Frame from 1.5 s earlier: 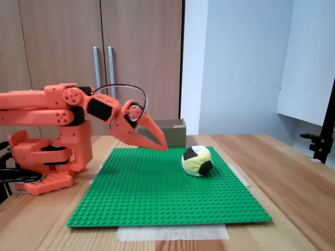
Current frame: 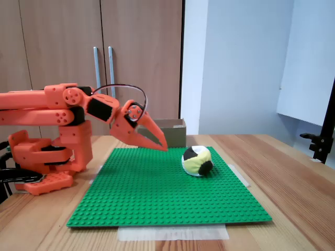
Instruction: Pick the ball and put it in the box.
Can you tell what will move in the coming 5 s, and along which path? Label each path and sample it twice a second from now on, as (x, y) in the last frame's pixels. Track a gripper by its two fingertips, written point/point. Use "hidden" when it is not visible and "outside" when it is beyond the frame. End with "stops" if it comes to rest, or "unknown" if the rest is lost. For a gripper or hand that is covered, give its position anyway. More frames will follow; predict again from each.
gripper: (164, 161)/(164, 161) (164, 161)/(164, 161) (163, 156)/(163, 156) (179, 142)/(179, 142) (196, 137)/(196, 137) (198, 143)/(198, 143) (191, 151)/(218, 143) (188, 156)/(221, 149) (191, 159)/(218, 153) (193, 167)/(211, 161) (198, 159)/(201, 157)

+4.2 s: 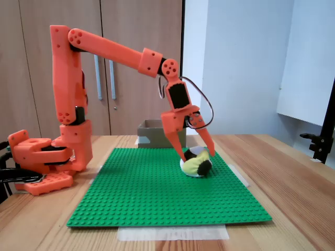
yellow, black and white soft ball: (196, 162) (197, 162) (196, 158) (195, 138) (189, 109) (175, 104) (166, 102) (165, 105) (163, 109) (164, 114) (165, 119)
gripper: (191, 163)/(214, 157) (194, 166)/(210, 160) (199, 154)/(201, 153) (197, 134)/(199, 133) (192, 107)/(194, 106) (178, 96)/(179, 95) (165, 95)/(166, 94) (160, 96)/(161, 95) (161, 102)/(162, 101) (166, 110)/(167, 109) (166, 116)/(167, 115)

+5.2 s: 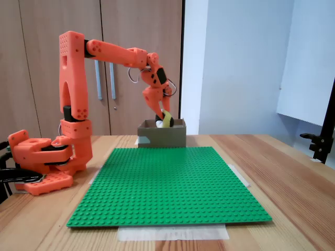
yellow, black and white soft ball: (164, 120) (165, 122) (166, 130) stops
gripper: (165, 117)/(167, 116) (165, 119)/(168, 117) (162, 116)/(168, 110) (168, 99)/(168, 99) (182, 92)/(182, 92) (186, 99)/(186, 99) (187, 101)/(187, 101) (174, 117)/(174, 117) (169, 139)/(169, 139) (168, 147)/(168, 147) (164, 158)/(164, 158)

